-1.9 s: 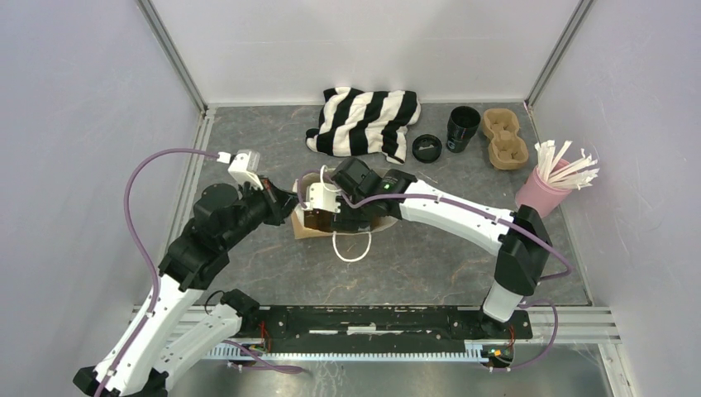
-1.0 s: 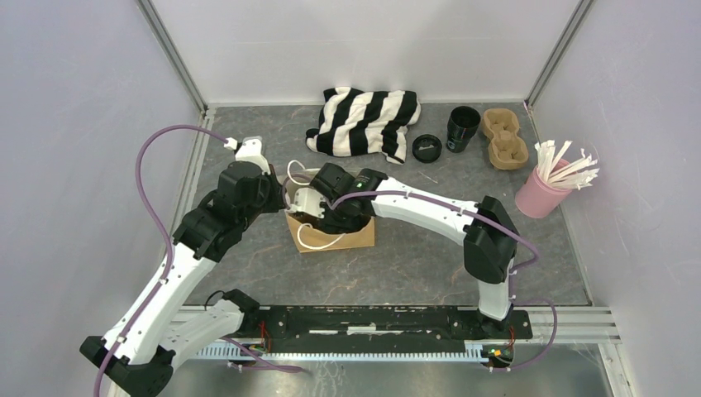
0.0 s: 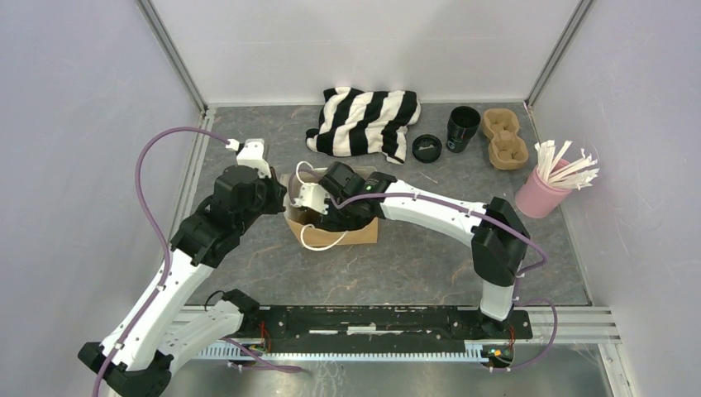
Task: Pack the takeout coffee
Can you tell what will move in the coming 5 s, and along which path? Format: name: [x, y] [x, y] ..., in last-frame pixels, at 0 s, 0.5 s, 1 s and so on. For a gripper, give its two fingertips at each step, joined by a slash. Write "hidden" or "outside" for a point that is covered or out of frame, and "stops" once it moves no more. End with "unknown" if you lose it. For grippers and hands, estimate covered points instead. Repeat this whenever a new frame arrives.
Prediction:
brown paper bag with white handles: [331, 208] [332, 207] [332, 213] [338, 207] [344, 201] [348, 203] [346, 211] [344, 210] [342, 195] [342, 198] [342, 203]
brown cardboard cup carrier: hidden [333, 222] [333, 225] [341, 212] [349, 199] [357, 194] hidden hidden hidden hidden hidden
robot's left gripper: [284, 187]/[284, 187] [290, 194]/[290, 194] [293, 199]/[293, 199] [294, 196]/[294, 196] [296, 190]/[296, 190] [300, 190]/[300, 190] [300, 191]/[300, 191] [299, 194]/[299, 194] stops
robot's right gripper: [342, 230]/[346, 206] [344, 230]/[350, 200] [337, 229]/[345, 197] [329, 222]/[342, 189] [323, 217]/[343, 185] [332, 228]/[352, 197] [328, 241]/[341, 218] [344, 244]/[347, 232] [328, 215]/[329, 206] [325, 213]/[325, 199] [339, 207]/[337, 198]

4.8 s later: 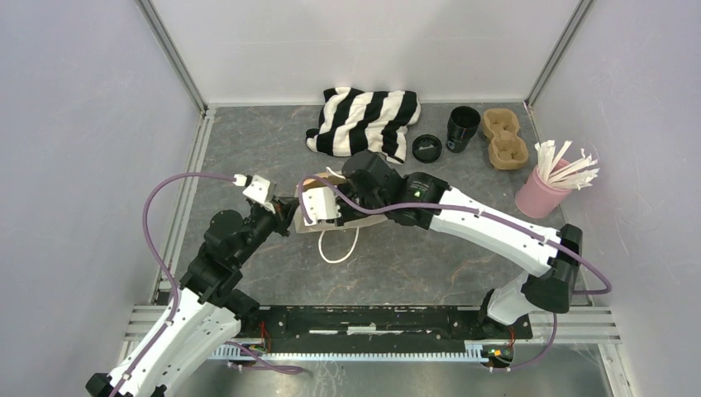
brown paper bag with white handles: [342, 203] [342, 203] [343, 204] [343, 204] [342, 202] [340, 201] [336, 195] [330, 186] [329, 183] [328, 191] [324, 205]
black lidded coffee cup: hidden hidden hidden hidden hidden hidden hidden [328, 178] [359, 142] [393, 143] [411, 196]
robot's left gripper: [300, 197]/[300, 197] [301, 197]/[301, 197] [302, 198]/[302, 198] [304, 199]/[304, 199] [304, 200]/[304, 200] [299, 196]/[299, 196] [295, 191]/[295, 191] [290, 181]/[290, 181] [281, 179]/[281, 179] [273, 179]/[273, 179] [274, 180]/[274, 180]
robot's right gripper: [335, 207]/[334, 198] [350, 214]/[341, 190] [357, 212]/[347, 184] [356, 210]/[345, 182] [355, 205]/[347, 182] [351, 205]/[344, 180] [334, 203]/[333, 174] [329, 200]/[334, 168] [352, 154]/[370, 124] [405, 155]/[428, 137] [405, 202]/[426, 188]

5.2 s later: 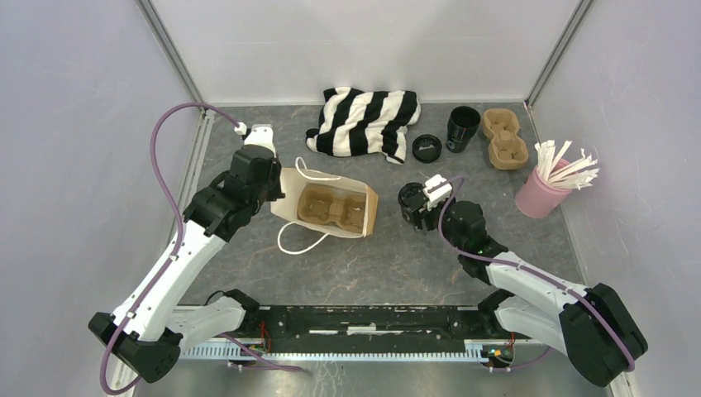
black lidded coffee cup: [413, 202] [414, 207] [415, 210] [416, 211] stops
robot's right gripper: [406, 207]/[426, 193] [407, 214]/[427, 199] [406, 217]/[431, 200] [396, 184]/[427, 175] [401, 202]/[432, 192] [403, 208]/[433, 198] [405, 212]/[433, 201] [403, 213]/[431, 202] [404, 213]/[432, 201] [401, 212]/[429, 201] [404, 217]/[431, 206]

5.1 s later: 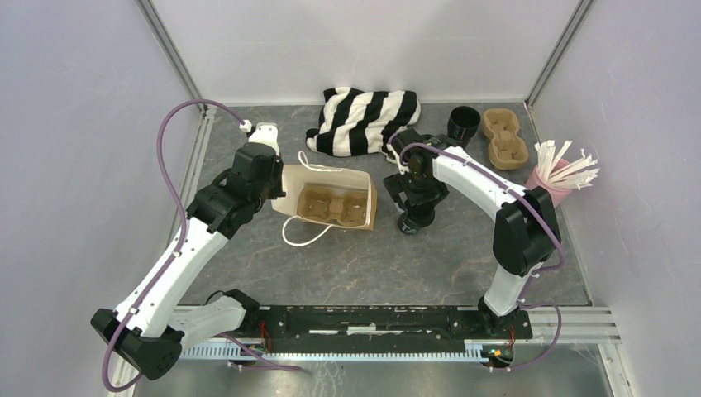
robot's left gripper: [275, 178]/[275, 178] [275, 178]/[275, 178] [275, 178]/[275, 178] [278, 172]/[278, 172] [279, 175]/[284, 175] [272, 175]/[293, 176] stops

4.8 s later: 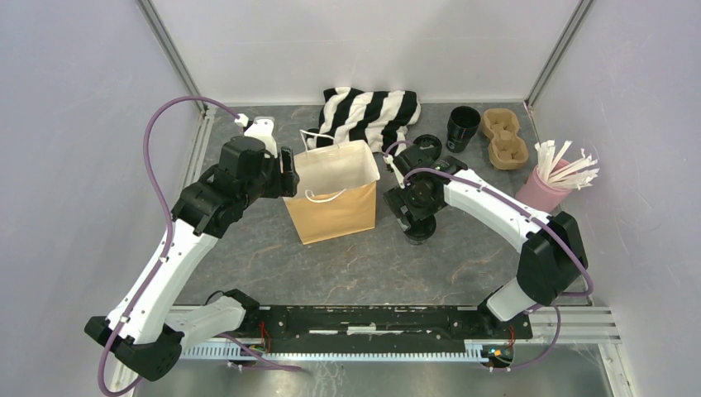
black lidded coffee cup: [418, 226] [418, 226] [418, 224] [421, 224] [421, 224] [421, 224] [421, 224] [421, 223] [422, 221] [422, 211] [408, 169]
robot's right gripper: [405, 227]/[431, 212] [405, 228]/[431, 213] [405, 226]/[432, 210] [405, 224]/[432, 209] [406, 218]/[433, 203] [407, 220]/[434, 206] [407, 222]/[434, 208] [407, 222]/[433, 209] [407, 223]/[432, 209] [411, 214]/[436, 202] [423, 185]/[448, 167]

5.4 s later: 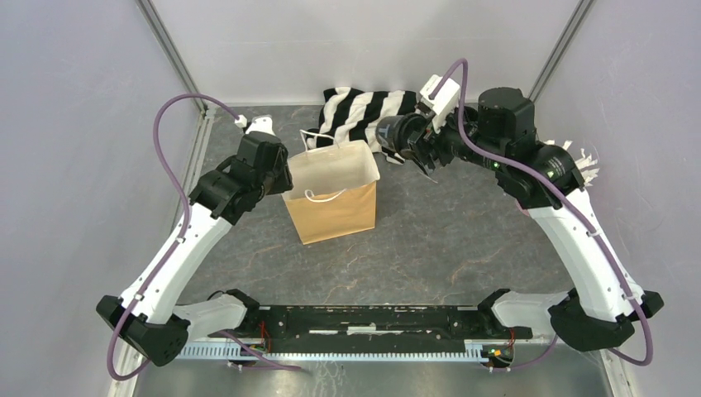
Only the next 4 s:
brown paper bag with white handles: [331, 192] [333, 191] [332, 190] [334, 200] [334, 203] [335, 205] [336, 207] [338, 210] [340, 213]
black lidded coffee cup: [396, 133] [350, 167] [335, 194] hidden hidden hidden hidden hidden hidden
robot's left gripper: [278, 177]/[289, 176] [290, 168]/[290, 168] [292, 171]/[292, 171] [290, 181]/[290, 181] [292, 188]/[292, 188] [295, 196]/[295, 196] [300, 204]/[300, 204] [304, 211]/[304, 211] [305, 211]/[305, 211]
robot's right gripper: [403, 149]/[423, 122] [357, 181]/[367, 151] [347, 205]/[355, 174] [334, 214]/[343, 187] [336, 213]/[343, 188] [347, 212]/[353, 187] [350, 215]/[356, 191] [353, 226]/[360, 203] [359, 217]/[366, 194]

